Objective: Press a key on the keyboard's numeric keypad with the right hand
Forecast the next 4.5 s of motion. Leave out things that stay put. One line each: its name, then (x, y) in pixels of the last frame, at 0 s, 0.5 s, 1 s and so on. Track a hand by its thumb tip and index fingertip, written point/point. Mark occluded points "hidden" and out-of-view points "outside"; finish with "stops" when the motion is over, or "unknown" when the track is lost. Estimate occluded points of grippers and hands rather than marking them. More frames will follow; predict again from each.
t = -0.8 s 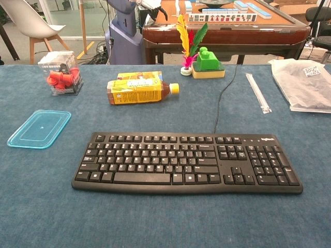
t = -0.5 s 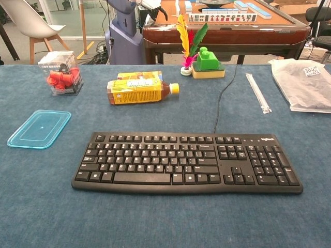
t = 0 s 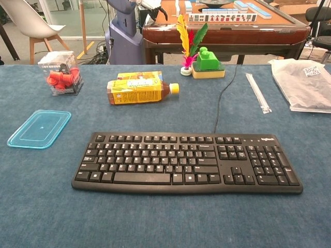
five-fingered robot hand: outside (327, 114)/(293, 133) (290, 118)/(263, 135) (259, 124)/(239, 139) (252, 132)/(234, 146) (247, 133)/(231, 148) (247, 118)/(227, 132) (307, 96)/(284, 112) outside outside

